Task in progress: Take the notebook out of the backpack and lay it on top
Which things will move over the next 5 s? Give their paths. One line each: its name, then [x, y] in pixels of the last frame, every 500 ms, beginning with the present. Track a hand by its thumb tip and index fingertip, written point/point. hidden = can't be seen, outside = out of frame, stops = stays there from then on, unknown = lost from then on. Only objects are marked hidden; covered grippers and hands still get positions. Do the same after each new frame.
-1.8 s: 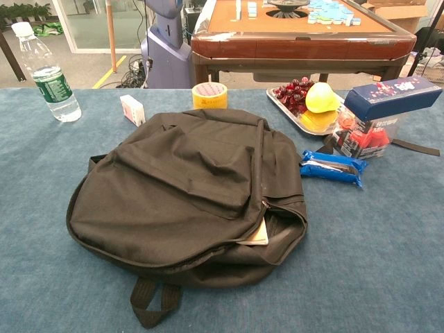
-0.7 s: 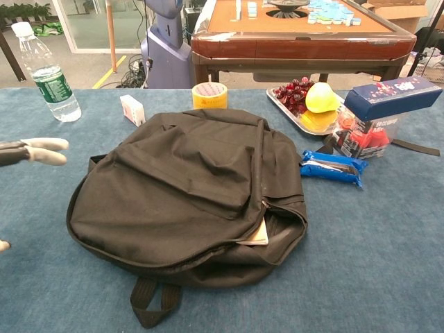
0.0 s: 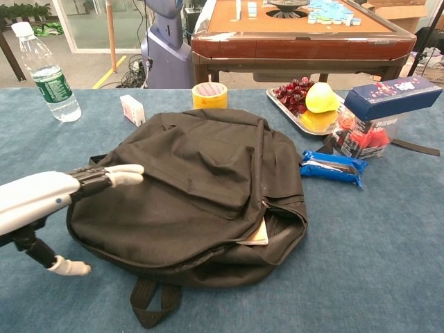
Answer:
black backpack: [189, 200] [191, 192] [192, 188] [192, 191] [194, 194] [195, 186] [193, 176] [194, 173] stops
left robot hand: [90, 269]/[142, 179] [118, 234]/[157, 151] [131, 214]/[165, 137] [130, 216]/[161, 155] [138, 199]/[157, 164] [145, 148]/[155, 130] [147, 104]/[154, 90] [150, 87]/[158, 78] [155, 75]/[164, 67] [157, 70]/[166, 63] [155, 69]/[166, 63]
right robot hand: outside outside outside outside outside outside outside [345, 255]/[279, 181] [291, 238]/[239, 178] [269, 243]/[218, 183] [259, 253]/[202, 190]

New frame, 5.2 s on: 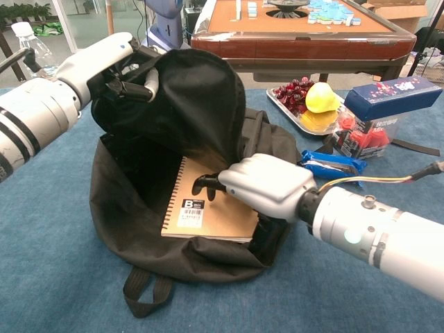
brown spiral notebook: [214, 192] [213, 192] [213, 192] [211, 188] [207, 178] [208, 171] [208, 167] [206, 155] [208, 134] [251, 74] [306, 28]
left robot hand: [154, 69]/[165, 63] [156, 68]/[167, 62] [156, 68]/[166, 61] [153, 70]/[164, 64] [151, 70]/[162, 64] [151, 69]/[160, 63] [150, 67]/[159, 61] [146, 67]/[156, 61] [141, 68]/[152, 62] [129, 75]/[142, 67] [116, 85]/[134, 76]
right robot hand: [253, 255]/[194, 193] [242, 259]/[180, 200] [239, 245]/[183, 193] [231, 237]/[183, 192] [215, 217]/[179, 183] [211, 198]/[189, 177] [210, 186]/[201, 178] [210, 158]/[199, 148] [222, 106]/[208, 92] [266, 21]/[246, 6] outside

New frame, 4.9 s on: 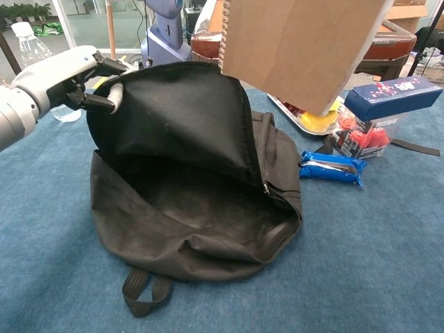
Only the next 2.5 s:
black backpack: [193, 175] [194, 185] [194, 191] [192, 195] stops
brown spiral notebook: [305, 29] [311, 22] [283, 55] [264, 94] [256, 149] [257, 191]
left robot hand: [118, 85]/[136, 74] [110, 87]/[128, 84] [105, 103]/[121, 48] [95, 110]/[106, 33] [69, 107]/[74, 28] [43, 101]/[46, 21]
right robot hand: outside outside [282, 20]/[274, 3] [276, 54]/[253, 5] [299, 71]/[272, 3] [345, 47]/[333, 0]

